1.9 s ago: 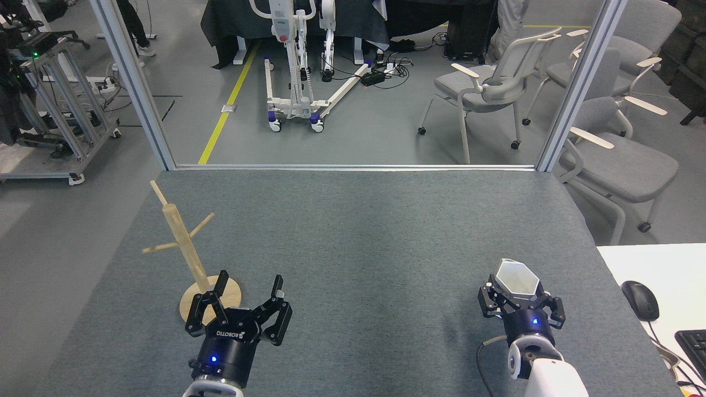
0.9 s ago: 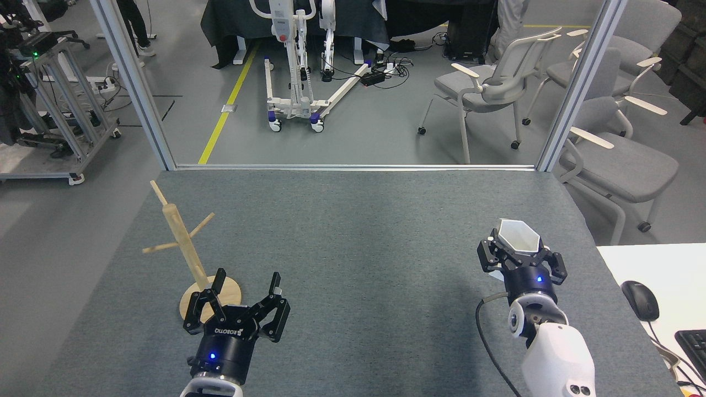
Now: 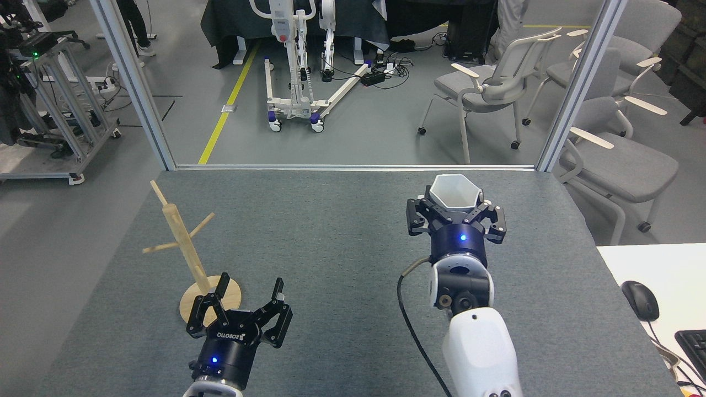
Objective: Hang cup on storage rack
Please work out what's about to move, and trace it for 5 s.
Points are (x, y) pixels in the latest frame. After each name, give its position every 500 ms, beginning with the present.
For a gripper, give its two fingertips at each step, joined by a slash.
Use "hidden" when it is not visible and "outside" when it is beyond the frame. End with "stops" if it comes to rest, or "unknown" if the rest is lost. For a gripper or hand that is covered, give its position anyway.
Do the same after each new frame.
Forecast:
white faceted cup: (453, 202) (405, 172) (393, 150) (391, 152) (388, 155) (381, 160) (378, 164) (377, 164) (376, 164) (374, 163) (369, 165)
robot's left gripper: (230, 273)/(279, 278) (290, 270)/(337, 281) (302, 255)/(351, 262) (313, 231)/(362, 241) (331, 194)/(379, 205) (338, 215)/(388, 226) (347, 201)/(398, 213) (350, 186)/(398, 196) (359, 175)/(399, 185) (378, 175)/(386, 177) (378, 174)/(378, 174)
robot's right gripper: (460, 188)/(449, 187) (416, 158)/(403, 157) (407, 136)/(394, 134) (405, 138)/(392, 137) (402, 141)/(390, 139) (395, 147)/(382, 146) (392, 152)/(379, 151) (391, 152)/(378, 151) (391, 153)/(378, 152) (396, 155)/(372, 153) (410, 125)/(348, 119)

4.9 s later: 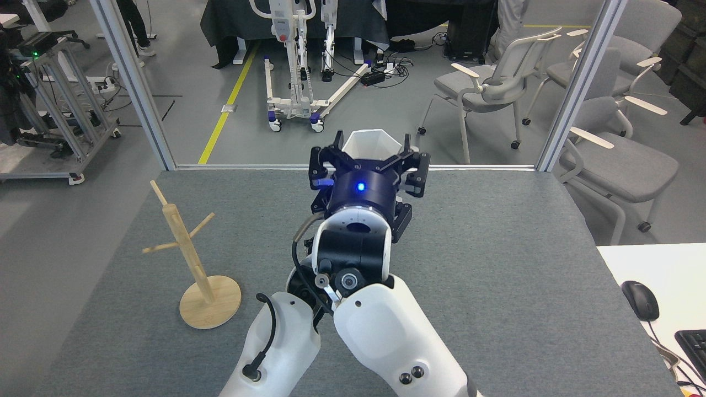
white faceted cup: (371, 162) (351, 189) (325, 225) (258, 281) (196, 301) (167, 293) (149, 285) (150, 279) (157, 274) (157, 271) (159, 269)
robot's left gripper: (379, 175)/(379, 175) (376, 180)/(376, 180) (347, 218)/(347, 218) (283, 274)/(283, 274) (196, 296)/(196, 296) (181, 284)/(181, 284) (160, 283)/(160, 283) (162, 276)/(162, 276) (169, 272)/(169, 272) (168, 269)/(168, 269) (156, 272)/(187, 268)
robot's right gripper: (410, 140)/(349, 135) outside (528, 95)/(473, 84) (522, 245)/(479, 240) (552, 273)/(507, 268) (580, 277)/(530, 271) (573, 259)/(523, 255) (574, 258)/(525, 254) (568, 269)/(520, 264) (568, 253)/(520, 247) (563, 254)/(518, 246)

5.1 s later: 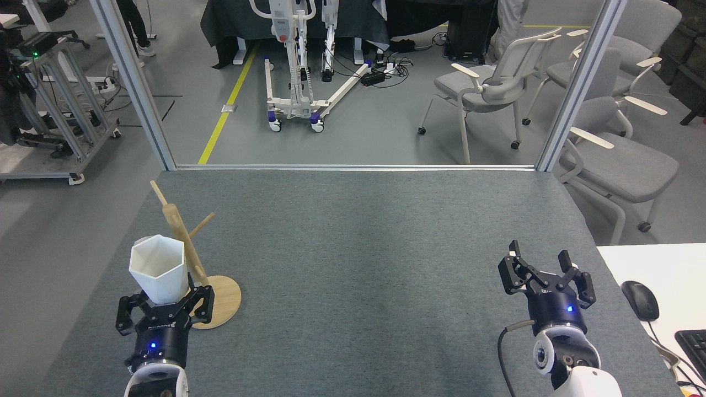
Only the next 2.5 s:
white faceted cup: (160, 269) (169, 273) stops
robot's left gripper: (145, 278)/(196, 271) (145, 279)/(196, 273) (165, 306)/(213, 301) (235, 312)/(279, 317) (275, 261)/(320, 267) (276, 238)/(322, 244)

